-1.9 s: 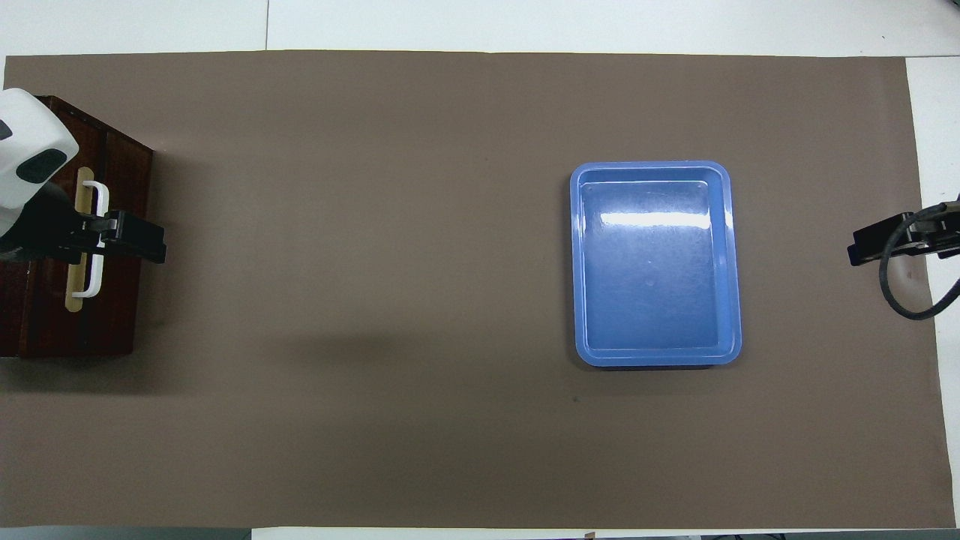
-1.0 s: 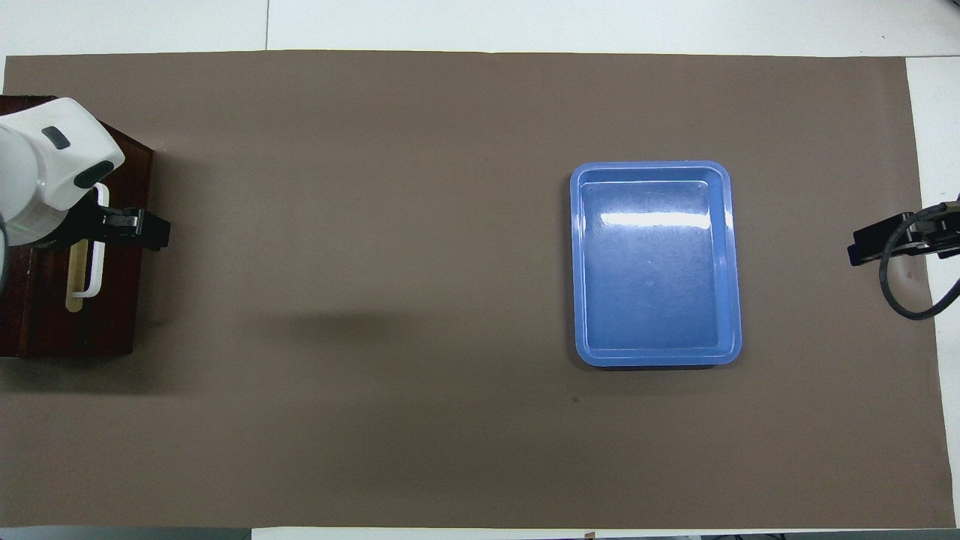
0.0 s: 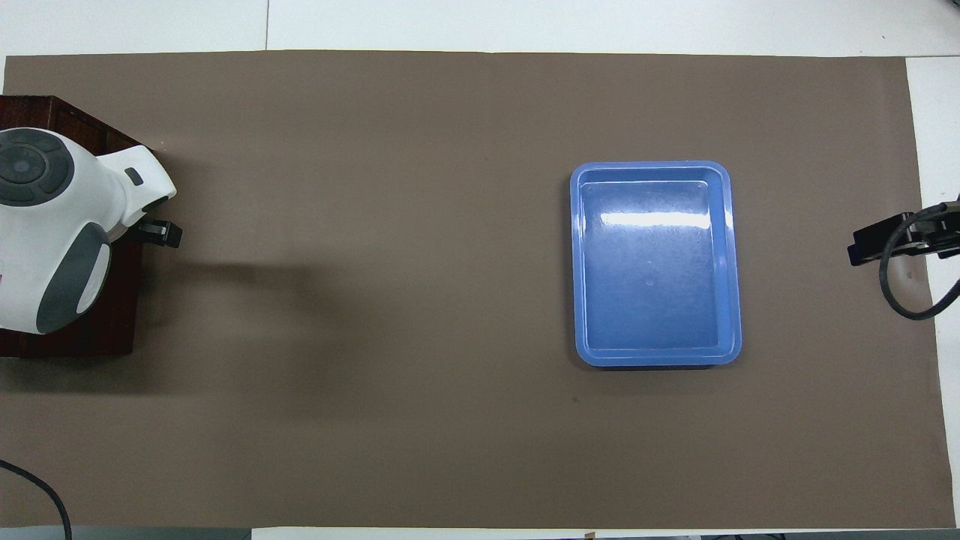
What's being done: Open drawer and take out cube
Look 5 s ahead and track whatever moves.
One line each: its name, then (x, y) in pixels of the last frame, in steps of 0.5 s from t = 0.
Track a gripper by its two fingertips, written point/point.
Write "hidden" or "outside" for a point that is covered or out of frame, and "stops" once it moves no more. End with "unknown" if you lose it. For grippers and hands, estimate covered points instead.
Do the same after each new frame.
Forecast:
wooden drawer with white handle: (33, 233) (33, 233) (39, 233) (65, 233) (100, 233) (110, 233) stops
robot's left gripper: (162, 237)/(93, 224) (162, 238)/(95, 225) (165, 240)/(99, 226) (208, 241)/(145, 221) (245, 249)/(186, 225) (235, 225)/(166, 207) (172, 175)/(100, 196) (97, 158)/(59, 219) (97, 166)/(82, 229) (104, 169)/(95, 230) (110, 177)/(101, 237)

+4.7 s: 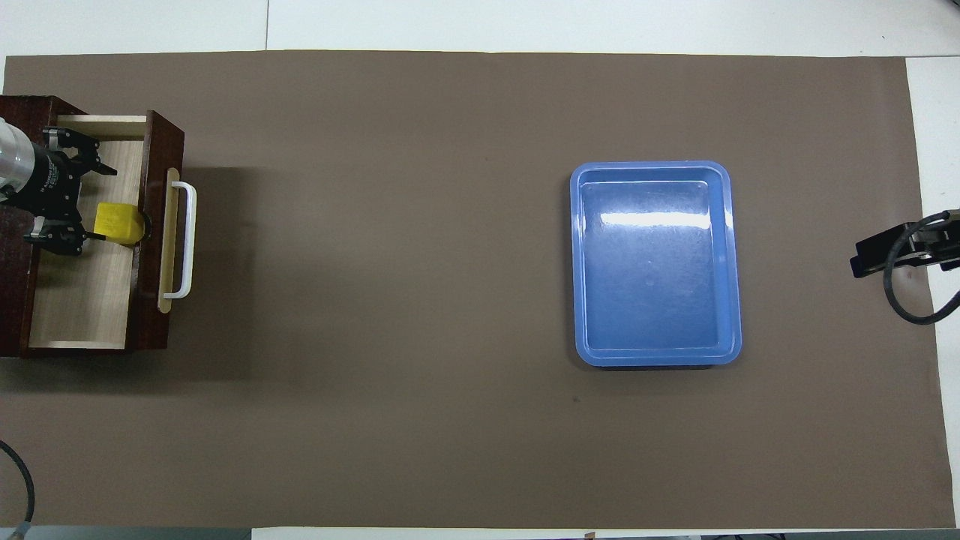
yellow cube: (118, 222) (118, 224) (118, 225) (118, 225) (118, 225) (118, 225) (118, 225) (118, 225) (118, 219) (102, 194) (196, 198)
robot's left gripper: (110, 174)/(101, 234) (109, 178)/(101, 238) (108, 178)/(100, 238) (110, 179)/(101, 239) (108, 181)/(97, 241) (108, 182)/(97, 242) (111, 185)/(100, 245) (120, 190)/(110, 247) (116, 196)/(111, 231) (87, 172)/(80, 211) (274, 188)/(276, 227)
robot's right gripper: (943, 260)/(860, 267) (938, 261)/(856, 268) (853, 296)/(783, 270) (784, 315)/(731, 264) (768, 315)/(719, 261) (768, 315)/(719, 261) (769, 315)/(720, 261) (769, 315)/(720, 260) (769, 315)/(720, 260) (758, 315)/(714, 256) (680, 310)/(647, 245)

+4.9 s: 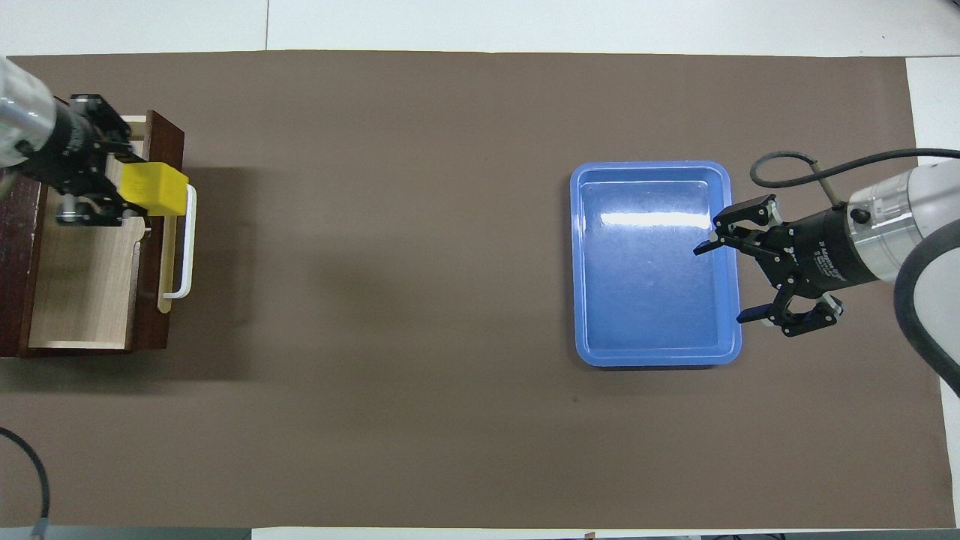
yellow cube: (153, 189) (374, 236) (391, 230) (394, 224) (397, 224) (398, 224) (400, 226) (405, 228) (410, 227) (480, 197) (568, 179)
robot's left gripper: (237, 179)/(237, 219) (365, 220)/(370, 258) (375, 209)/(380, 248) (379, 207)/(384, 245) (381, 206)/(387, 244) (381, 206)/(386, 245) (383, 207)/(387, 245) (385, 211)/(389, 250) (389, 207)/(394, 247) (364, 185)/(366, 251) (263, 197)/(249, 256)
robot's right gripper: (702, 311)/(667, 247) (550, 308)/(530, 243) (481, 325)/(469, 263) (444, 305)/(436, 241) (422, 272)/(417, 209) (404, 275)/(399, 211) (406, 274)/(400, 211) (406, 255)/(403, 217) (411, 252)/(408, 215) (440, 238)/(438, 202) (582, 190)/(579, 155)

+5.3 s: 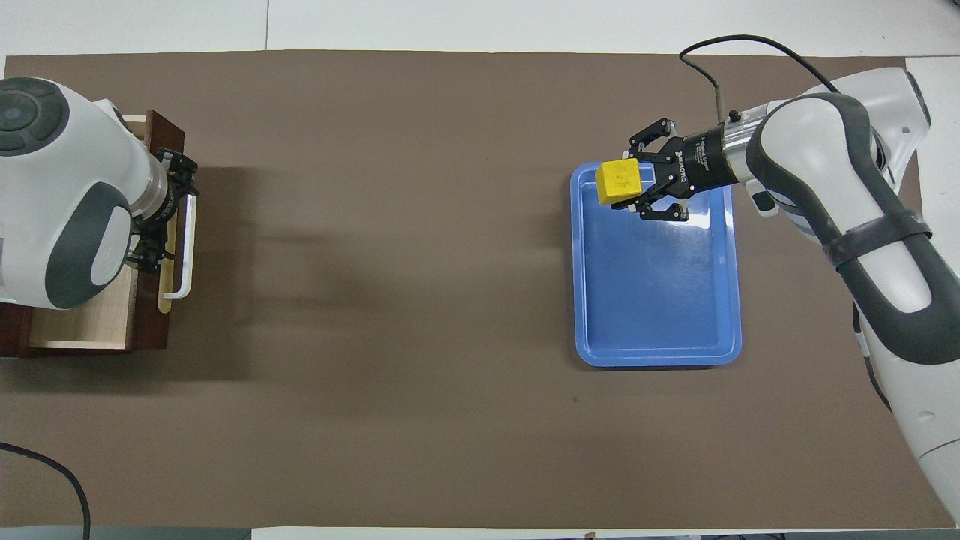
wooden drawer with white handle: (110, 233) (70, 233) (33, 233) stops
yellow cube: (619, 181) (615, 205) (613, 219) stops
robot's left gripper: (197, 195)/(176, 252) (132, 188)/(108, 246) (80, 191)/(52, 249) (91, 186)/(54, 244) (108, 227)/(32, 260) (106, 253)/(25, 267) (139, 275)/(59, 276) (142, 283)/(63, 282) (131, 283)/(52, 283) stops
robot's right gripper: (612, 203)/(607, 170) (611, 226)/(607, 196) (610, 236)/(605, 207) (607, 237)/(603, 208) (609, 243)/(602, 201) (631, 224)/(622, 167) (715, 217)/(694, 148) (823, 228)/(767, 176) (939, 232)/(853, 224) (956, 246)/(868, 255) (949, 252)/(862, 262)

